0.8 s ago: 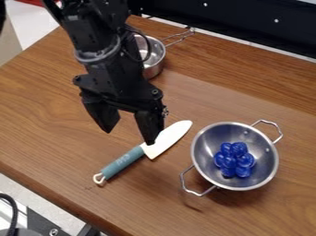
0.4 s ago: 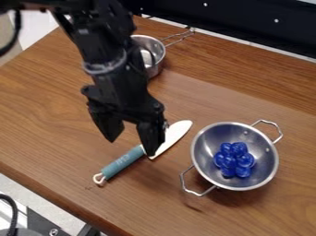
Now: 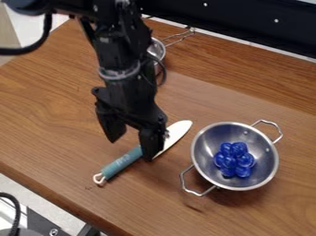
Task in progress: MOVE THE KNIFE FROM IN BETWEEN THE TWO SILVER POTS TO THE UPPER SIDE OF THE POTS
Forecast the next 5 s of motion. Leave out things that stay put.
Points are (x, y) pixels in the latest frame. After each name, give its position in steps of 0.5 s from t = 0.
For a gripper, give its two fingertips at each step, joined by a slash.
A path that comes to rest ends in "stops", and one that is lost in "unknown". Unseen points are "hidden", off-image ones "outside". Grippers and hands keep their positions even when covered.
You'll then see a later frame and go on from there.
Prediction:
knife with teal handle: (147, 149) (147, 149) (147, 149) (149, 150) (148, 140) (159, 90) (194, 78) (229, 66) (235, 70) (235, 77) (236, 82)
black robot gripper: (113, 142)/(149, 161) (108, 153)/(141, 174) (102, 158)/(134, 181) (121, 164)/(133, 175) (124, 157)/(134, 164) (145, 110)/(155, 114) (197, 96)/(199, 101) (250, 82)/(243, 89) (259, 83)/(252, 91) (258, 89)/(252, 96) (259, 89)/(251, 99)

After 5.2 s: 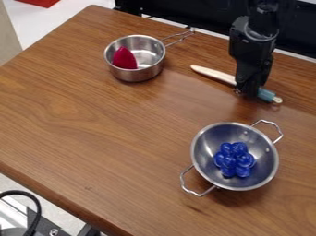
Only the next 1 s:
black robot gripper: (261, 86)/(250, 98) (264, 71)/(243, 93) (251, 58)/(216, 80)

